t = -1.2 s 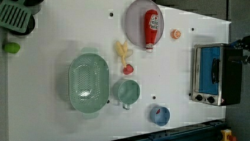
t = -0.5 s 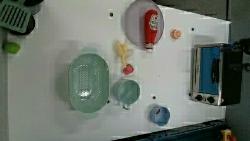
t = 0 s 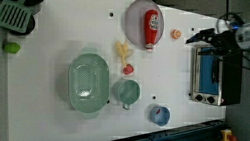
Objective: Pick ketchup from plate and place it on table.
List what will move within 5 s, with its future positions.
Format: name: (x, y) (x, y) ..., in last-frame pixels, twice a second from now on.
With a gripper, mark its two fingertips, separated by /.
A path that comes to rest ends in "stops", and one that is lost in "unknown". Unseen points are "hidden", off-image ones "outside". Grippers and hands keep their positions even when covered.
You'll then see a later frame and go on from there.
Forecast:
red ketchup bottle: (151, 30) (151, 30) (151, 30) (151, 30) (150, 29) (154, 26) (166, 23) (188, 24) (222, 30) (194, 58) (174, 75)
black robot gripper: (186, 42)/(198, 54) (167, 42)/(181, 48) (157, 33)/(171, 37) (148, 27)/(162, 30) (141, 31)/(155, 34) (145, 30)/(159, 32) (157, 27)/(171, 30) (177, 28)/(193, 31) (207, 31)/(225, 38) (182, 59)/(197, 64) (169, 75)/(182, 79)

